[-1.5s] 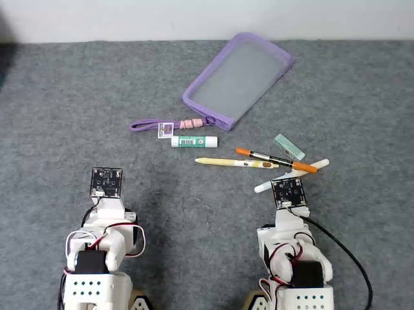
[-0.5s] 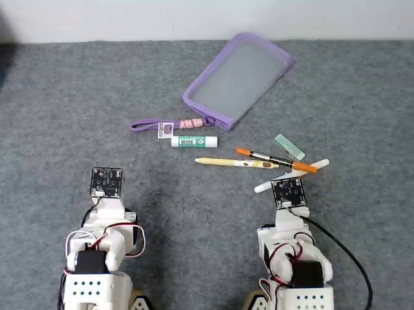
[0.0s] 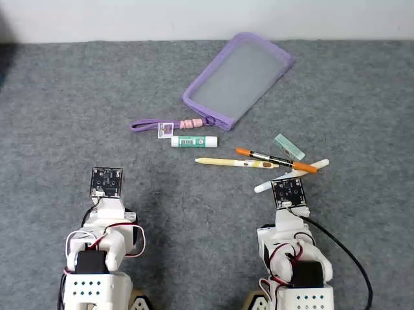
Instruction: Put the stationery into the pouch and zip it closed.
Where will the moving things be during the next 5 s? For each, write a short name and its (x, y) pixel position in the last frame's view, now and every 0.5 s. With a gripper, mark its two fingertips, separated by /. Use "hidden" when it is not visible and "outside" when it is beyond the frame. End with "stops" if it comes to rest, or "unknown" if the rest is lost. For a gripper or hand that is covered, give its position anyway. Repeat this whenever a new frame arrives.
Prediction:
right gripper: (276, 219)/(282, 218) (276, 219)/(282, 218) (276, 219)/(282, 218) (275, 217)/(282, 216) (274, 207)/(280, 206) (263, 180)/(271, 180) (252, 138)/(265, 137) (235, 125)/(255, 127) (224, 118)/(245, 120) (209, 119)/(230, 120) (194, 120)/(214, 120)

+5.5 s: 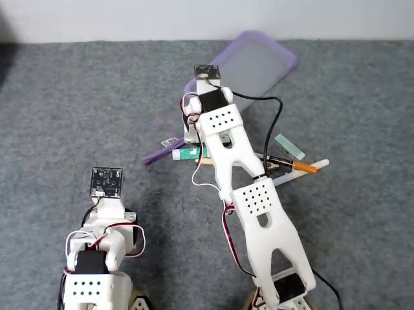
purple mesh zipper pouch: (242, 77) (242, 77) (242, 78) (242, 78) (246, 76) (246, 76) (247, 77) (244, 76) (240, 74) (235, 77) (228, 101)
right gripper: (197, 136)/(215, 134) (200, 124)/(220, 123) (195, 129)/(215, 127) (200, 138)/(217, 136) (210, 128)/(228, 127) (208, 129)/(227, 130) (213, 139)/(223, 139) (219, 129)/(226, 128) (227, 105)/(234, 104) (234, 91)/(241, 89) (238, 113)/(246, 110)

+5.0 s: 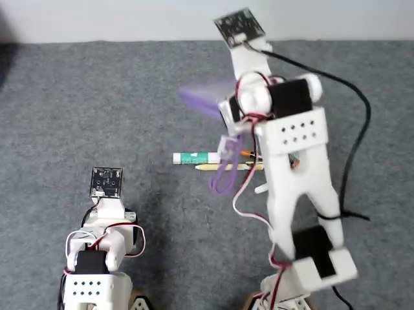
purple mesh zipper pouch: (228, 101) (228, 116) (215, 124) (202, 130) (184, 120) (162, 110) (184, 131) (189, 141) (189, 145) (186, 135) (194, 156)
left gripper: (113, 211)/(118, 211) (113, 211)/(118, 211) (111, 191)/(120, 191) (103, 158)/(125, 158) (114, 148)/(152, 149) (122, 151)/(168, 152) (119, 158)/(167, 160) (124, 172)/(171, 177) (155, 184)/(197, 198) (134, 172)/(176, 180) (98, 159)/(145, 161)
right gripper: (238, 113)/(246, 110) (241, 127)/(249, 123) (204, 110)/(212, 105) (188, 106)/(195, 100) (172, 86)/(180, 79) (173, 79)/(181, 72) (212, 114)/(220, 108) (227, 145)/(234, 138) (217, 174)/(226, 167) (217, 181)/(225, 173) (212, 193)/(220, 186)

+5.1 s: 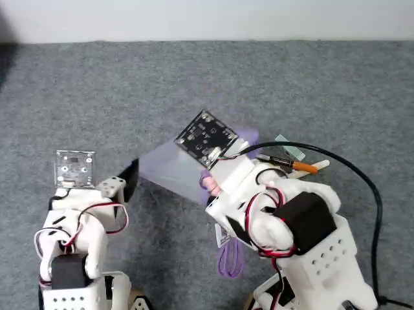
purple mesh zipper pouch: (196, 162) (184, 162) (184, 162) (184, 161) (181, 158) (178, 155) (191, 161) (208, 168) (209, 167) (207, 165) (211, 166)
left gripper: (91, 157)/(138, 158) (120, 180)/(168, 192) (129, 182)/(175, 199) (139, 178)/(184, 193) (144, 180)/(185, 194) (145, 177)/(173, 185) (147, 177)/(164, 182) (148, 180)/(156, 181) (149, 180)/(155, 180) (149, 179)/(155, 180) (150, 180)/(165, 184)
right gripper: (210, 196)/(219, 189) (197, 196)/(204, 188) (191, 190)/(199, 183) (191, 190)/(199, 183) (192, 202)/(200, 195) (194, 206)/(202, 199) (202, 211)/(210, 204) (213, 216)/(221, 209) (240, 206)/(248, 199) (269, 193)/(277, 186) (280, 190)/(289, 184)

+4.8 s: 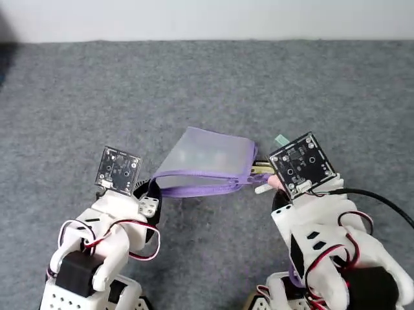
purple mesh zipper pouch: (206, 164) (220, 168) (223, 169) (217, 169) (193, 166) (170, 181) (169, 193) (170, 194) (163, 193) (156, 192) (155, 192)
left gripper: (149, 179)/(155, 180) (150, 182)/(181, 192) (164, 177)/(191, 189) (166, 182)/(179, 190) (144, 179)/(152, 186) (124, 189)/(132, 195) (123, 197)/(131, 201) (121, 196)/(129, 199) (113, 196)/(120, 198) (105, 196)/(112, 197) (103, 196)/(111, 197)
right gripper: (279, 191)/(287, 184) (283, 189)/(291, 183) (273, 192)/(281, 185) (272, 192)/(279, 185) (268, 174)/(276, 167) (245, 170)/(256, 165) (248, 185)/(268, 181) (270, 189)/(295, 186) (284, 175)/(305, 179) (299, 162)/(316, 172) (298, 160)/(314, 172)

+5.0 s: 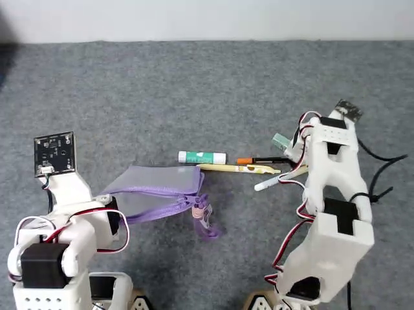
purple mesh zipper pouch: (155, 192) (155, 192) (155, 192) (154, 183) (154, 174) (154, 165) (153, 156) stops
white pen: (291, 174) (292, 176) (296, 183) (289, 166) (282, 149) (263, 134) (208, 130) (212, 137) (215, 144) (194, 124) (156, 111)
left gripper: (103, 196)/(111, 197) (103, 196)/(111, 197) (103, 196)/(111, 197) (103, 187)/(110, 188) (102, 178)/(109, 178) (101, 168)/(109, 168) (104, 157)/(111, 157) stops
right gripper: (298, 160)/(314, 172) (299, 160)/(313, 172) (310, 172)/(318, 181) (299, 150)/(309, 157) (288, 128)/(300, 132) (263, 108)/(277, 110) (199, 101)/(218, 100) (202, 110)/(223, 108) (206, 120)/(228, 116) (186, 104)/(211, 99) (145, 99)/(167, 93)

